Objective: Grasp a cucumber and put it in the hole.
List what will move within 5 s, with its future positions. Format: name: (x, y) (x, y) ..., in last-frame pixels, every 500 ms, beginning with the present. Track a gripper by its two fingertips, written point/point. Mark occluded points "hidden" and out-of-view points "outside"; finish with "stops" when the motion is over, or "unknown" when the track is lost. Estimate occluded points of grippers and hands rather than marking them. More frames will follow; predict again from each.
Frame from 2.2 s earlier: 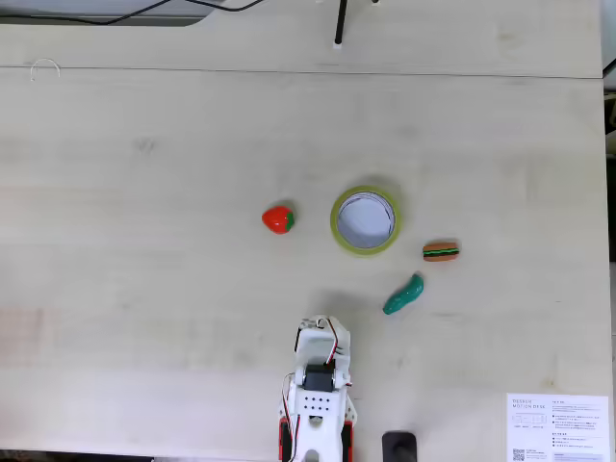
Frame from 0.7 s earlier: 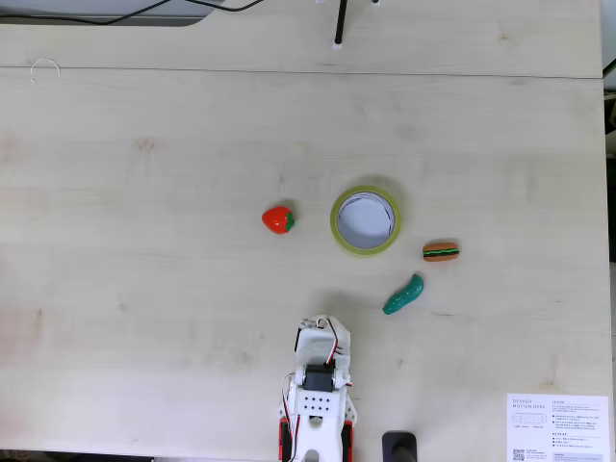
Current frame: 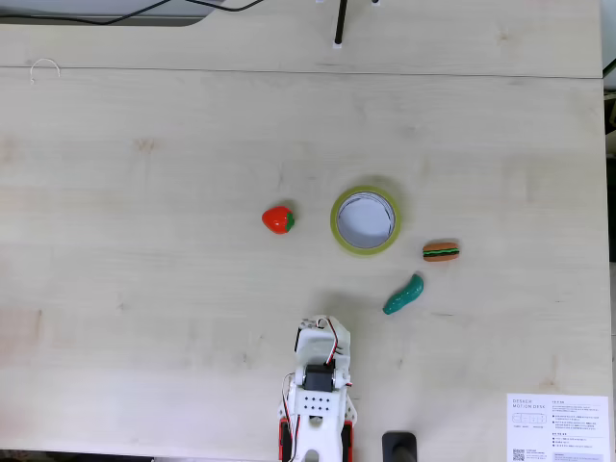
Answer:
gripper: (332, 319)/(332, 319) (332, 319)/(332, 319) (332, 319)/(332, 319) (332, 319)/(332, 319) (332, 319)/(332, 319) (338, 316)/(338, 316) (354, 309)/(354, 309) (386, 304)/(383, 301) (408, 305)/(393, 286) (405, 308)/(386, 283) (419, 318)/(401, 286)

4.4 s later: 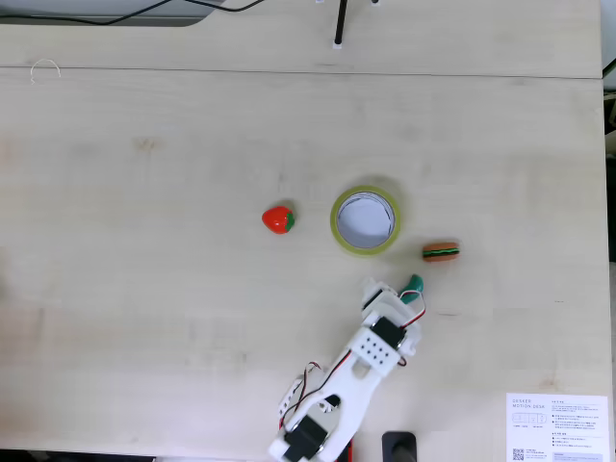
green toy cucumber: (404, 295) (404, 295) (404, 295) (404, 295) (403, 294) (402, 293) hidden hidden hidden (397, 272) (360, 252)
gripper: (404, 308)/(385, 284) (420, 317)/(401, 284) (419, 317)/(400, 283) (418, 317)/(399, 284) (419, 312)/(407, 290) (414, 307)/(405, 293) (407, 309)/(403, 302) (404, 313)/(399, 307) (412, 307)/(408, 300) (407, 277)/(401, 271) (370, 254)/(363, 250)

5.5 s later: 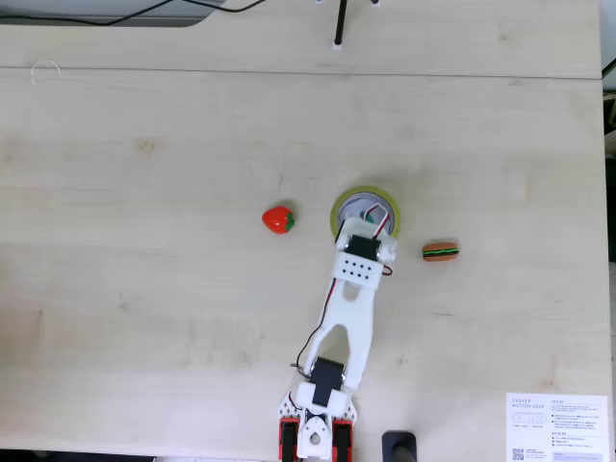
green toy cucumber: (364, 237) (366, 230) (369, 223) stops
gripper: (371, 235)/(364, 231) (374, 223)/(367, 220) (374, 223)/(367, 220) (374, 222)/(343, 204) (374, 223)/(336, 202) (379, 227)/(351, 211) (366, 268)/(342, 255) (356, 298)/(339, 288) (351, 312)/(341, 307) (345, 312)/(342, 311) (343, 319)/(342, 319)

